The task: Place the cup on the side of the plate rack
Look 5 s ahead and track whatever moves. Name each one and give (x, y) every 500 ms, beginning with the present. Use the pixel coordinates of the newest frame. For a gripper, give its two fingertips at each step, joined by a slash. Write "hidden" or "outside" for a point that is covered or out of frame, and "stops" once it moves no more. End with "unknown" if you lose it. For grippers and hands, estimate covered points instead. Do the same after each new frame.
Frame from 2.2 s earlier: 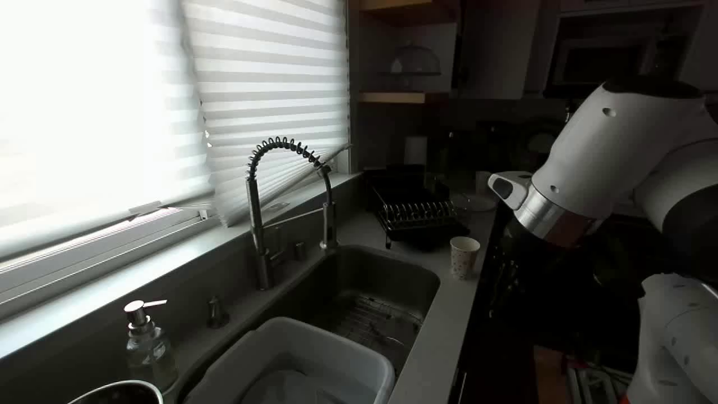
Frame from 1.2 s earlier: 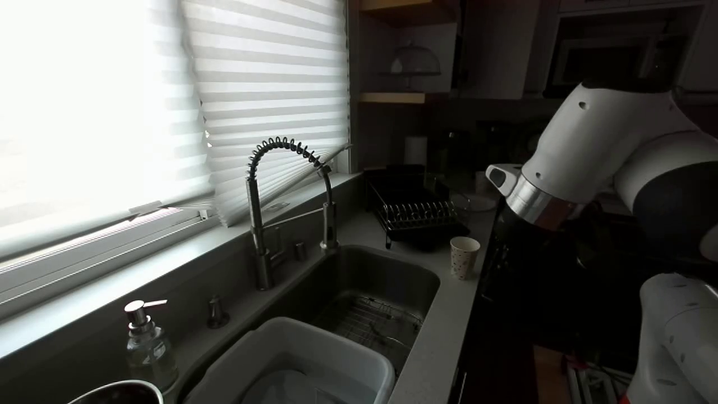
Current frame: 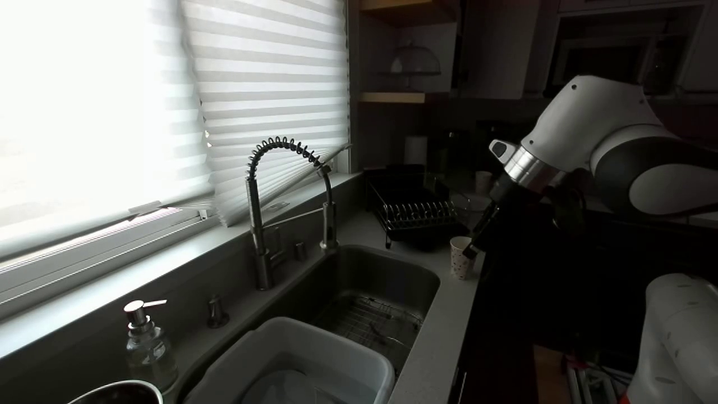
patterned paper cup: (463, 257) (463, 257) (462, 257) (463, 257) (464, 258) (459, 258) (454, 262) (458, 268) (466, 268) (474, 266) (481, 265)
gripper: (474, 234)/(466, 256) (487, 237)/(477, 254) (482, 237)/(475, 252) (480, 235)/(471, 251) (472, 243)/(463, 260) (452, 252)/(443, 271) (452, 267)/(442, 286) (458, 273)/(447, 292) (461, 277)/(450, 295) (467, 273)/(455, 291) (468, 266)/(455, 284)

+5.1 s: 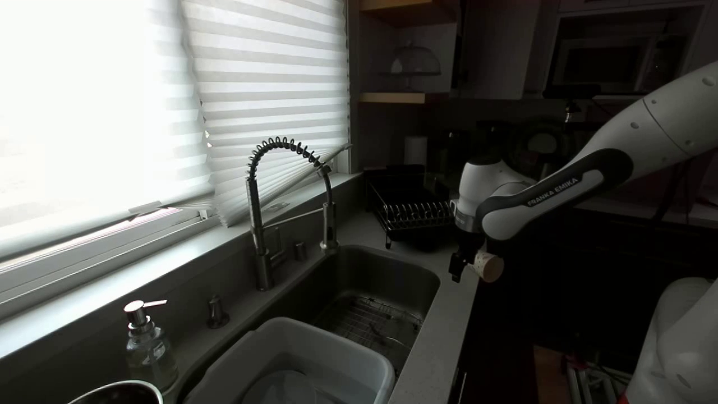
patterned paper cup: (484, 265) (481, 265) (480, 265) (480, 265) (480, 265) (480, 265) (480, 264) (480, 252) (482, 232) (487, 212) (491, 191)
gripper: (469, 263)/(456, 281) (475, 246)/(460, 261) (493, 229)/(474, 242) (496, 236)/(477, 248) (485, 246)/(465, 255) (480, 250)/(460, 259) (479, 254)/(461, 263) (477, 248)/(465, 253) (483, 209)/(472, 214) (494, 172)/(481, 178) (493, 174)/(481, 180)

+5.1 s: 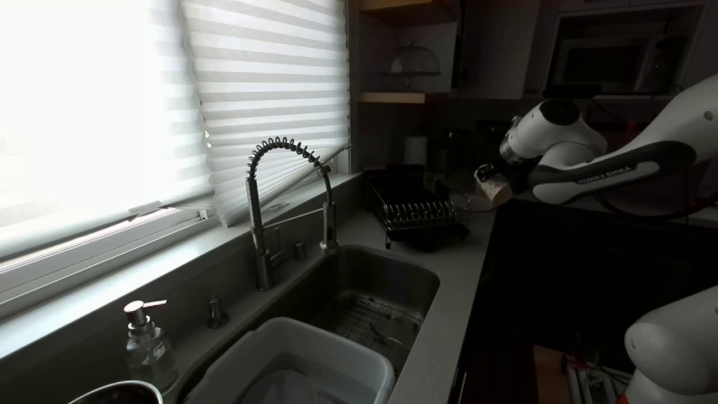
patterned paper cup: (492, 185) (492, 180) (491, 175) (483, 173) (483, 178) (484, 178) (477, 182) (471, 187) (466, 192) stops
gripper: (493, 174)/(481, 180) (494, 163)/(481, 169) (491, 165)/(479, 169) (482, 158)/(470, 161) (483, 171)/(471, 174) (483, 169)/(471, 173) (476, 174)/(465, 177) (471, 179)/(460, 181) (466, 184)/(456, 186) stops

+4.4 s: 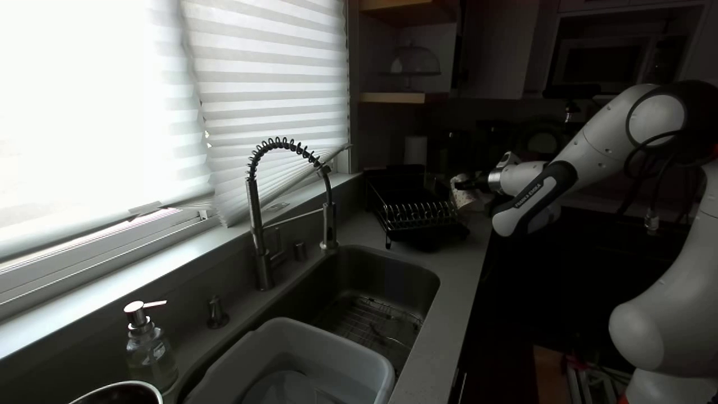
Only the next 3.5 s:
patterned paper cup: (466, 192) (467, 194) (469, 202) (471, 217) stops
gripper: (465, 184)/(454, 186) (466, 185)/(456, 189) (469, 186)/(455, 192) (473, 179)/(454, 187) (477, 180)/(456, 185) (486, 181)/(463, 186) (492, 177)/(467, 182) (486, 155)/(460, 159)

